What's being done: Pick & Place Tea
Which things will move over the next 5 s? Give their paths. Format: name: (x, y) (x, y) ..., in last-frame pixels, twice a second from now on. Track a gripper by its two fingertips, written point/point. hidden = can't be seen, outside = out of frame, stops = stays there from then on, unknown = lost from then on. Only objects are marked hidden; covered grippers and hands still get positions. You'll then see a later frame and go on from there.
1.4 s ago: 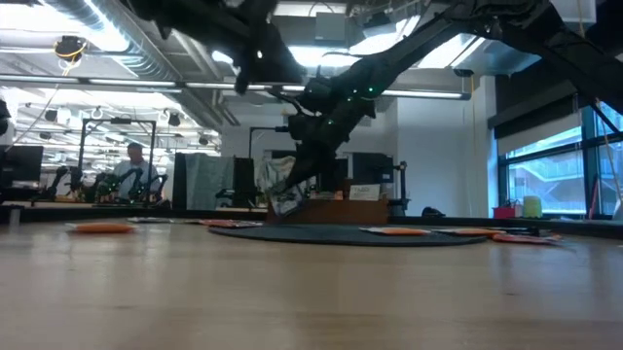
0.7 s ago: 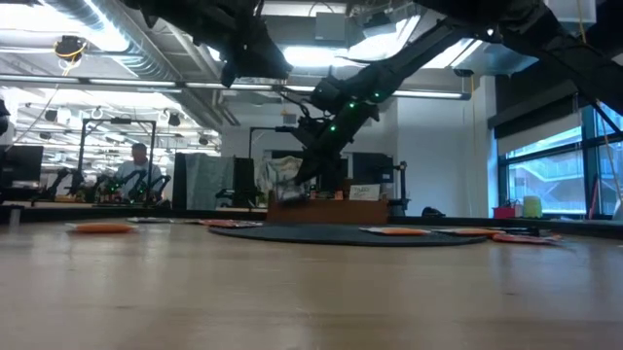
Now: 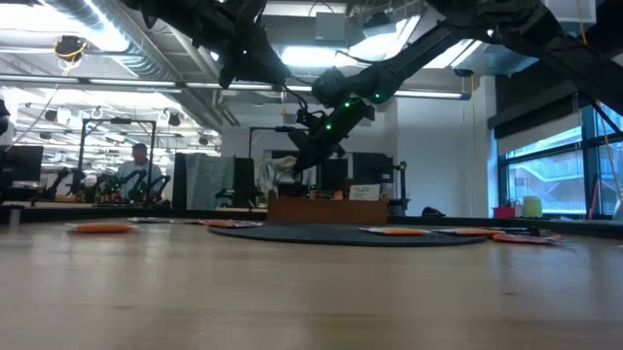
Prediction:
robot's left gripper: (286, 82)/(290, 76) (285, 82)/(289, 77) (285, 82)/(289, 77) (285, 82)/(289, 76) (285, 82)/(289, 76) (285, 82)/(289, 76) (285, 82)/(289, 76) (285, 82)/(289, 76) (288, 86)/(292, 80) (325, 103)/(329, 96) (373, 147)/(379, 141)
robot's right gripper: (295, 171)/(295, 171) (297, 172)/(297, 172) (300, 173)/(301, 172) (297, 178)/(297, 178) (310, 189)/(312, 188) (306, 192)/(309, 190) (301, 191)/(304, 189) (298, 183)/(307, 182) (330, 117)/(329, 131) (379, 127)/(380, 141) (406, 141)/(402, 153)

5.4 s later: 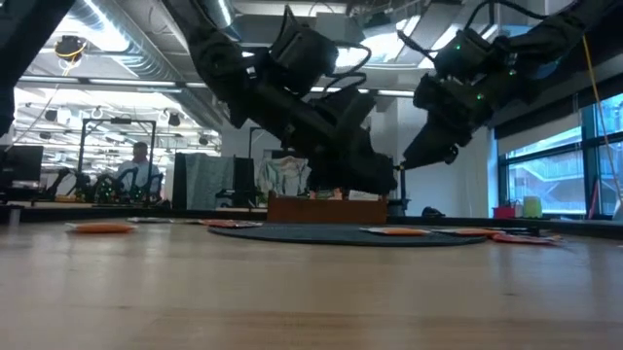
orange and white tea packet: (395, 230) (397, 229) (403, 225) (403, 224) (404, 224) (399, 217) (381, 202) (363, 187) (362, 189) (364, 198) hidden
robot's left gripper: (389, 190)/(396, 185) (385, 221)/(392, 217) (385, 238)/(392, 234) (383, 240)/(390, 237) (383, 241)/(390, 238) (376, 222)/(382, 217) (350, 102)/(354, 95) (334, 98)/(338, 92) (332, 102)/(335, 96) (332, 102)/(335, 96) (378, 101)/(381, 95)
robot's right gripper: (404, 159)/(404, 169) (396, 194)/(401, 205) (395, 207)/(404, 222) (385, 213)/(392, 225) (390, 214)/(391, 218) (385, 201)/(385, 201) (363, 134)/(364, 134) (363, 165)/(363, 165) (366, 174)/(366, 174) (363, 170)/(369, 173) (409, 159)/(411, 167)

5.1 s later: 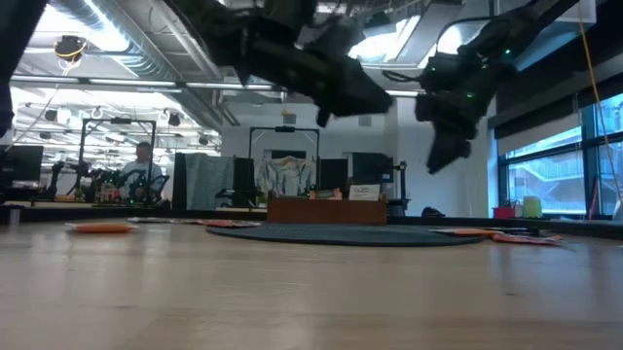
orange and white tea packet: (466, 231) (466, 231) (467, 231) (468, 229) (470, 227) (471, 225) (472, 222) (437, 204) (382, 167) (365, 176) (363, 190)
robot's left gripper: (390, 108)/(394, 101) (448, 171)/(455, 167) (462, 220)/(470, 217) (457, 233)/(466, 230) (471, 214)/(479, 210) (449, 232)/(458, 231) (449, 235)/(457, 233) (446, 198)/(453, 193) (376, 121)/(379, 115) (342, 106)/(345, 99) (343, 107)/(346, 100)
robot's right gripper: (429, 168)/(431, 174) (463, 199)/(468, 207) (451, 194)/(455, 203) (450, 198)/(458, 208) (452, 203)/(459, 212) (458, 218)/(467, 228) (455, 218)/(460, 226) (442, 202)/(442, 203) (375, 136)/(375, 136) (360, 176)/(360, 176) (366, 182)/(366, 182)

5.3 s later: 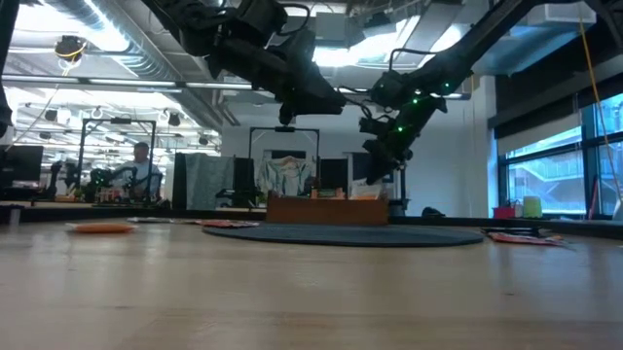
robot's left gripper: (342, 109)/(345, 103) (343, 110)/(346, 103) (345, 108)/(348, 101) (338, 120)/(341, 113) (319, 129)/(323, 123) (257, 130)/(263, 126) (241, 148)/(247, 143) (225, 181)/(230, 180) (215, 221)/(220, 220) (220, 226)/(224, 226) (219, 229)/(220, 229)
robot's right gripper: (368, 184)/(368, 184) (362, 180)/(362, 180) (360, 176)/(361, 176) (361, 181)/(362, 180) (384, 177)/(388, 169) (374, 153)/(379, 151) (347, 122)/(355, 129) (305, 129)/(310, 142) (270, 157)/(278, 172) (261, 190)/(272, 201) (258, 202)/(273, 210)

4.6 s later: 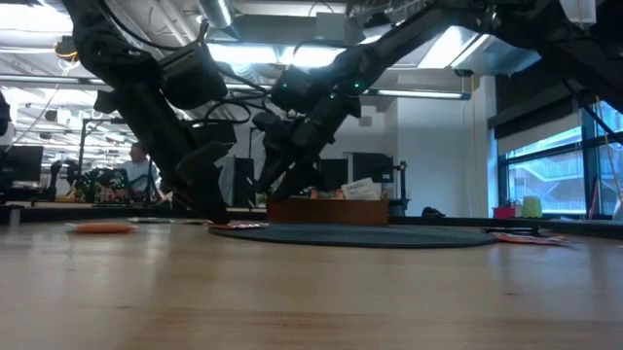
red tea packet: (237, 226) (235, 226) (233, 227) (232, 227) (231, 227) (237, 207) (299, 159) (325, 179) (327, 197) stops
robot's left gripper: (220, 226)/(224, 226) (218, 229)/(218, 230) (215, 231)/(214, 232) (215, 233)/(215, 234) (214, 233)/(214, 234) (228, 201)/(229, 200) (244, 135)/(247, 131) (244, 137)/(247, 134) stops
robot's right gripper: (259, 191)/(271, 202) (257, 203)/(273, 212) (256, 215)/(274, 225) (250, 220)/(264, 230) (257, 228)/(258, 229) (266, 200)/(266, 200) (317, 154)/(317, 154) (338, 163)/(338, 163) (344, 189)/(344, 189) (335, 191)/(335, 190) (334, 192)/(335, 191)

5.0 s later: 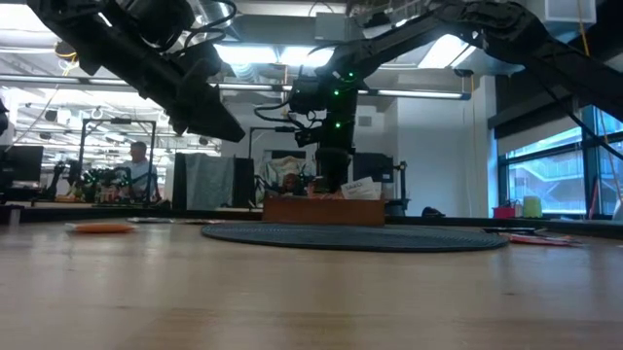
orange and white tea packet: (101, 227) (101, 227) (105, 227) (109, 227) (119, 229) (137, 236) (151, 239) (158, 237) (169, 219) (242, 182) (330, 139)
round dark placemat: (354, 236) (354, 236) (354, 236) (354, 236) (352, 237) (347, 239) (344, 240) stops
robot's left gripper: (241, 140)/(245, 137) (237, 139)/(240, 136) (167, 158)/(168, 152) (109, 206)/(114, 206) (127, 231)/(128, 231) (142, 249)/(139, 248) (154, 253)/(152, 252) (160, 250)/(158, 250) (175, 190)/(173, 183) (225, 78)/(228, 68) (221, 110)/(224, 104)
robot's right gripper: (334, 192)/(335, 191) (335, 178)/(339, 174) (243, 119)/(248, 129) (195, 132)/(203, 143) (226, 170)/(236, 181) (215, 217)/(230, 231) (196, 221)/(215, 239) (202, 229)/(209, 235) (202, 211)/(202, 211) (269, 120)/(269, 120) (340, 121)/(340, 121)

